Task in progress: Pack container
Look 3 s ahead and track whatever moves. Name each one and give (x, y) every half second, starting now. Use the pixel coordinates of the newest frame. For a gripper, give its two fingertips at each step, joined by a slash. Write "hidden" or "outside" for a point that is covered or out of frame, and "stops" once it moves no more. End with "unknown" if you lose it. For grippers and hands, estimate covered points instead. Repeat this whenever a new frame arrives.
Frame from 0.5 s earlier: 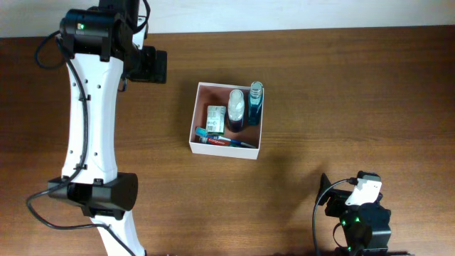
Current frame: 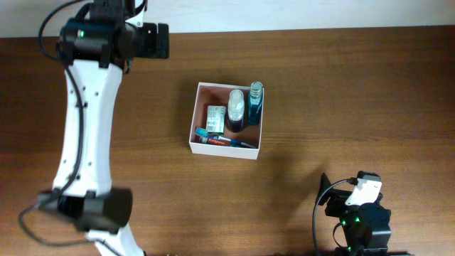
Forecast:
robot's left gripper: (121, 37)/(163, 39) (122, 89)/(163, 95) (125, 156)/(163, 161) (132, 170)/(168, 175) stops

